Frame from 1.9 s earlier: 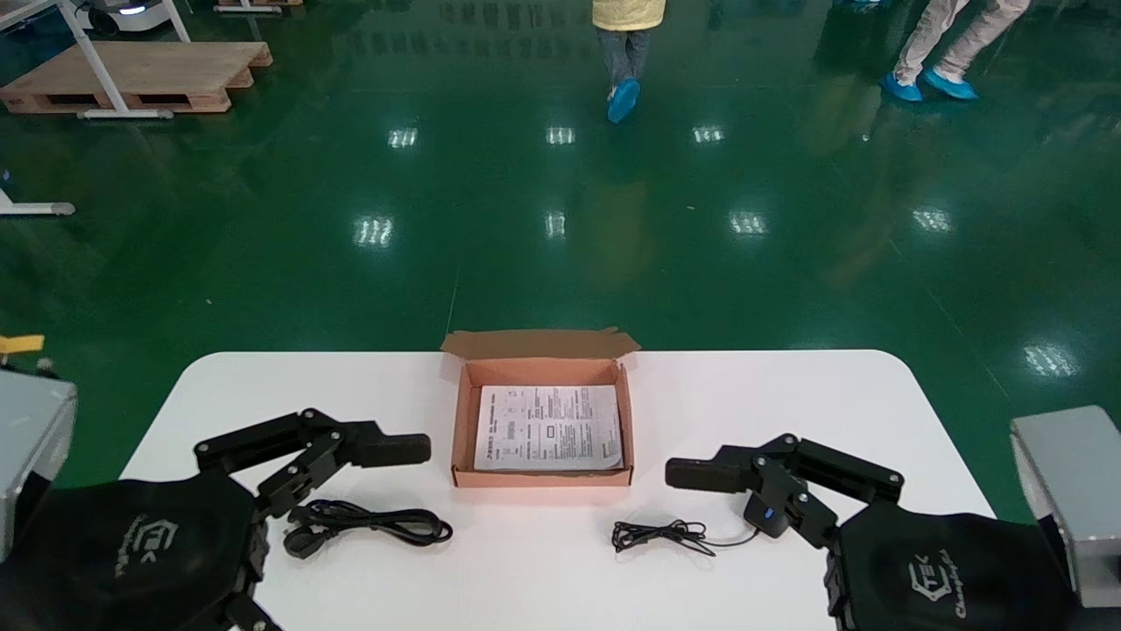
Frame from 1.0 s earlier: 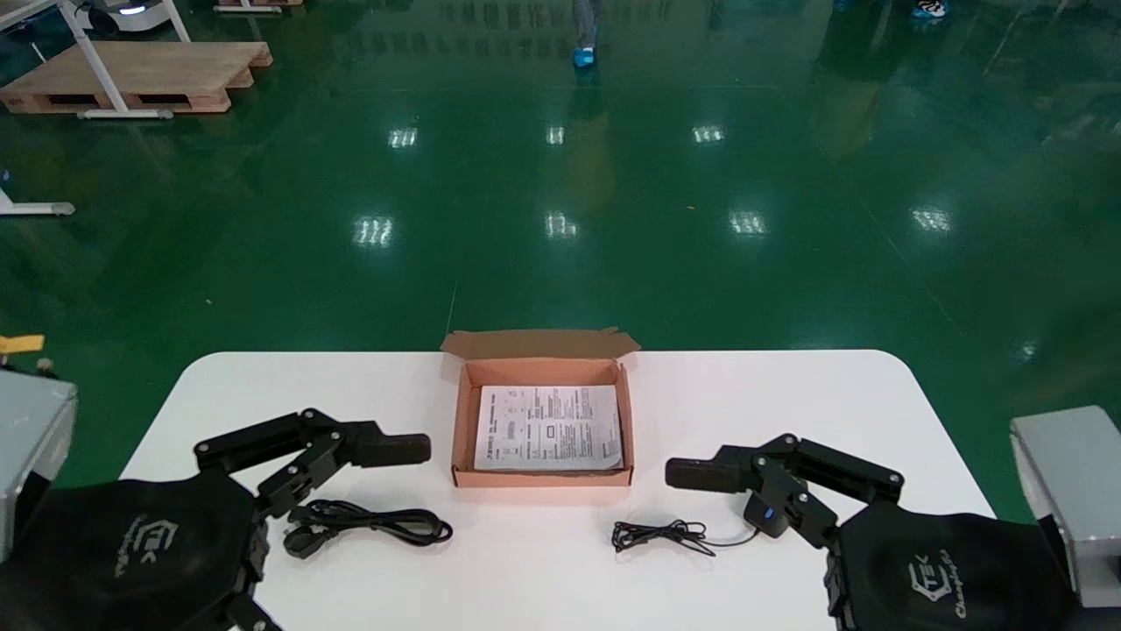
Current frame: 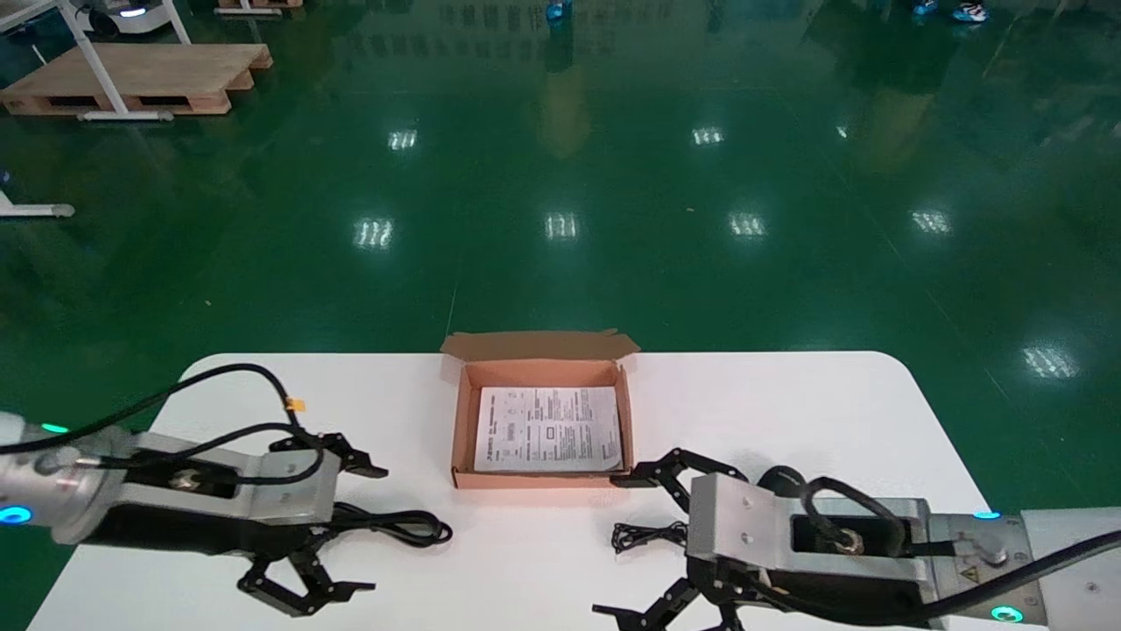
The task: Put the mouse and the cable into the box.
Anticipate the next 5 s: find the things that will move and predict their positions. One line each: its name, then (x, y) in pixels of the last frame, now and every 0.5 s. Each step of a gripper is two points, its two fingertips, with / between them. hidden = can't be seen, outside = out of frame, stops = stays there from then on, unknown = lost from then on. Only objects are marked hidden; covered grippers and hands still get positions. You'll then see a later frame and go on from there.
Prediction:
robot's left gripper: (359, 579)/(376, 493) (355, 564)/(372, 493) (370, 564)/(388, 496) (362, 555)/(381, 489) (361, 553)/(379, 487) (361, 553)/(379, 487) (362, 552)/(379, 488) (367, 544)/(380, 496) (373, 531)/(379, 509) (376, 524)/(378, 516) (377, 468)/(379, 460)
robot's right gripper: (607, 596)/(619, 496) (607, 604)/(619, 506) (629, 622)/(640, 524) (630, 626)/(640, 532) (646, 588)/(656, 516) (648, 567)/(658, 501) (648, 565)/(657, 501) (646, 556)/(652, 510) (645, 542)/(647, 523) (645, 536)/(646, 530) (684, 451)/(685, 446)

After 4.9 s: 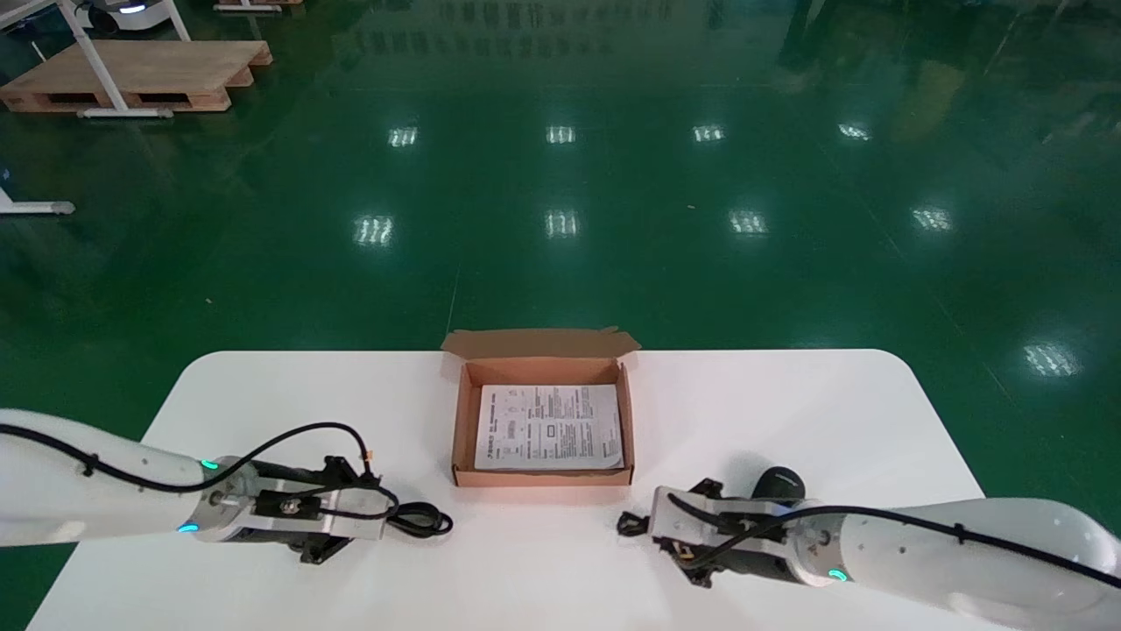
black wired mouse: (774, 501) (763, 425) (751, 349) (739, 273) (759, 297) (779, 321) hidden (490, 435) (520, 442) (538, 446) (536, 445)
bundled black power cable: (368, 519) (429, 470) (490, 421) (552, 372) (557, 397) (563, 423) (566, 431) stops
robot's left gripper: (373, 491)/(375, 484) (470, 376)/(472, 369) (542, 358)/(543, 351) (549, 370)/(550, 363) (542, 388)/(544, 382) (538, 390)/(542, 377) (463, 342)/(466, 308) (351, 292)/(345, 238) (348, 296)/(342, 236) (347, 295)/(341, 235) (358, 315)/(348, 255)
robot's right gripper: (669, 486)/(670, 482) (748, 273)/(750, 269) (766, 204)/(768, 199) (765, 208)/(767, 203) (765, 208)/(767, 203) (765, 208)/(767, 203) (721, 216)/(723, 212) (556, 282)/(556, 277) (485, 361)/(484, 356) (533, 375)/(533, 370) (534, 392)/(535, 374)

